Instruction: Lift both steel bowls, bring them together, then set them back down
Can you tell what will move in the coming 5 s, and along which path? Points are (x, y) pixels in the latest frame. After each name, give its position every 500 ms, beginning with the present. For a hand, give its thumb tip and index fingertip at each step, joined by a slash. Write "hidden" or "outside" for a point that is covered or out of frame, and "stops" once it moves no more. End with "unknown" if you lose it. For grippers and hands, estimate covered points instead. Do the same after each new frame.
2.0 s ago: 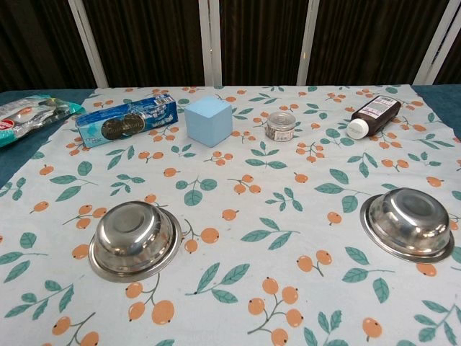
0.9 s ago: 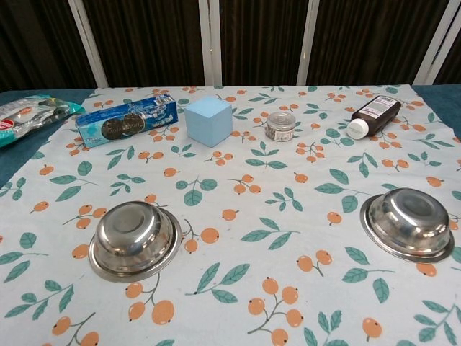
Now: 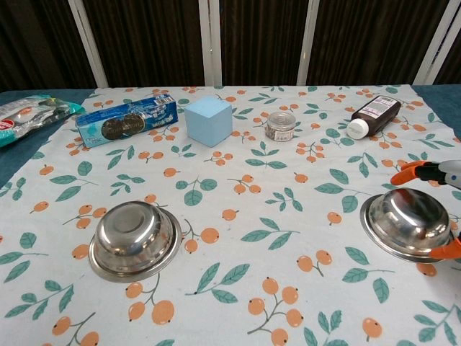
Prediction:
steel bowl: (135, 240) (135, 240) (135, 240) (135, 240) (135, 240) (135, 240) (135, 240) (135, 240) (138, 241) (139, 213) (117, 117)
steel bowl: (408, 224) (408, 224) (407, 226) (403, 208) (410, 183) (425, 163) (437, 153) (444, 146) (452, 146) (457, 136) (432, 81)
left robot hand: outside outside outside outside (0, 205)/(14, 117) (49, 234)/(89, 154) (107, 268)/(165, 192) (125, 275)/(180, 203) (133, 278)/(181, 212) (136, 248)/(176, 190) (117, 146)/(145, 74)
right robot hand: (430, 254)/(391, 182) (408, 254)/(375, 187) (406, 254)/(377, 192) (403, 238)/(373, 174) (411, 215)/(379, 149) (425, 195)/(393, 131) (437, 185)/(407, 120) (445, 177)/(417, 114) (452, 177)/(426, 114) (456, 165)/(431, 102) (425, 100)/(408, 47)

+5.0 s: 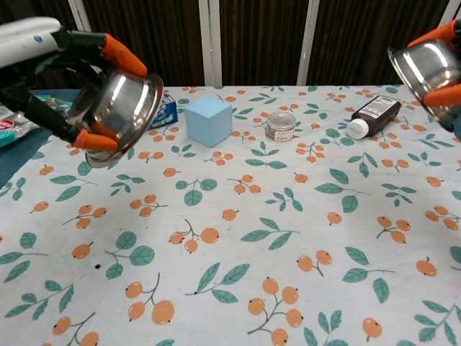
steel bowl: (117, 117) (117, 79) (136, 59) (169, 56) (191, 63) (204, 48) (198, 20) (201, 22) (200, 22) (191, 25) (192, 31)
steel bowl: (432, 81) (401, 25) (368, 34) (349, 44) (334, 48) (315, 39) (299, 29) (285, 19) (255, 22) (262, 27) (276, 31)
left robot hand: (117, 146)/(145, 74) (118, 113)/(138, 26) (143, 102)/(153, 1) (179, 105)/(186, 0) (201, 117)/(206, 0) (215, 99)/(219, 0) (213, 62)/(214, 0) (215, 62)/(217, 0) (221, 61)/(216, 0) (218, 65)/(208, 0) (214, 78)/(209, 0)
right robot hand: (425, 100)/(408, 47) (414, 7)/(405, 0) (393, 12)/(378, 0) (367, 27)/(359, 0) (347, 33)/(343, 0) (318, 25)/(323, 0) (294, 14)/(308, 0) (278, 0)/(294, 0) (245, 0)/(264, 0) (248, 1)/(271, 0) (266, 1)/(285, 0)

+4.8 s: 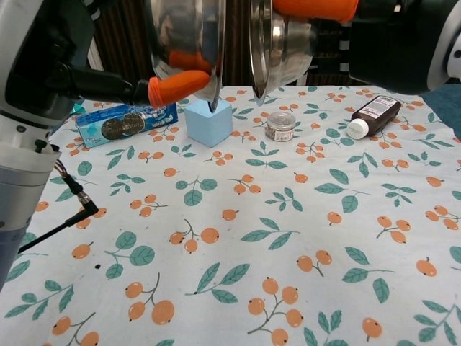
steel bowl: (187, 30) (198, 32) (185, 29) (129, 25) (66, 59) (22, 129) (18, 183) (52, 213) (83, 217) (91, 228) (91, 228)
steel bowl: (281, 30) (269, 31) (283, 31) (340, 39) (391, 72) (414, 128) (418, 192) (411, 222) (404, 228) (386, 226) (385, 233)
left robot hand: (209, 77)/(205, 0) (222, 80)/(215, 0) (208, 76)/(202, 0) (147, 67)/(150, 0) (77, 92)/(96, 28) (22, 156)/(58, 96) (13, 208)/(56, 156) (53, 235)/(91, 183) (78, 234)/(118, 173) (81, 232)/(126, 159) (55, 204)/(109, 114)
right robot hand: (273, 1)/(290, 0) (256, 1)/(278, 0) (272, 4)/(291, 0) (336, 38)/(331, 4) (392, 101)/(358, 34) (427, 163)/(378, 98) (436, 227)/(378, 164) (428, 255)/(371, 193) (423, 260)/(365, 198) (406, 256)/(354, 192) (403, 249)/(349, 165)

